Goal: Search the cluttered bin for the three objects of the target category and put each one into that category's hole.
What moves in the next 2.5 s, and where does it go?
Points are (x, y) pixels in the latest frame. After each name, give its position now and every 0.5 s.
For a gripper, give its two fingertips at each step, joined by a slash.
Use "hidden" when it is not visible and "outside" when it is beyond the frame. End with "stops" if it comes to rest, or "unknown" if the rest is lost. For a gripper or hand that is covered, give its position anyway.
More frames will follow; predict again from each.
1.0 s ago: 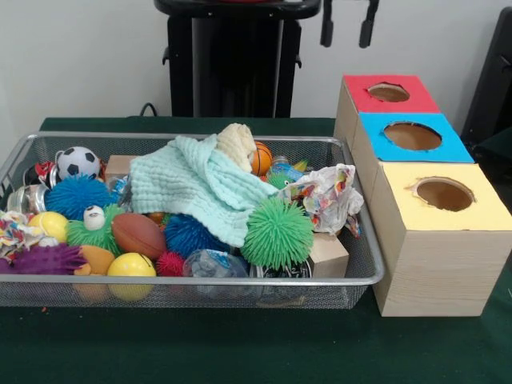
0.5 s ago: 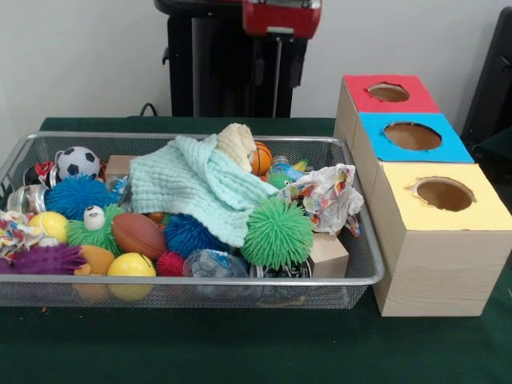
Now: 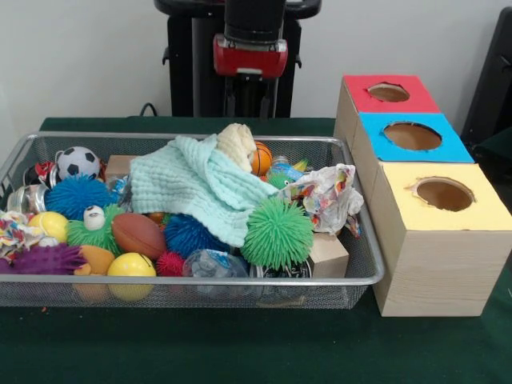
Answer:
cream cloth: (236, 147) (237, 160) (237, 164) (229, 164) (219, 160) (216, 158)
small orange basketball: (254, 158) (256, 168) (256, 174) (254, 175) hidden (246, 175)
gripper: (257, 121)/(231, 120) (260, 159)/(236, 160) (254, 170)/(232, 171) (245, 168)/(224, 169) (216, 162)/(193, 163) (218, 160)/(194, 162)

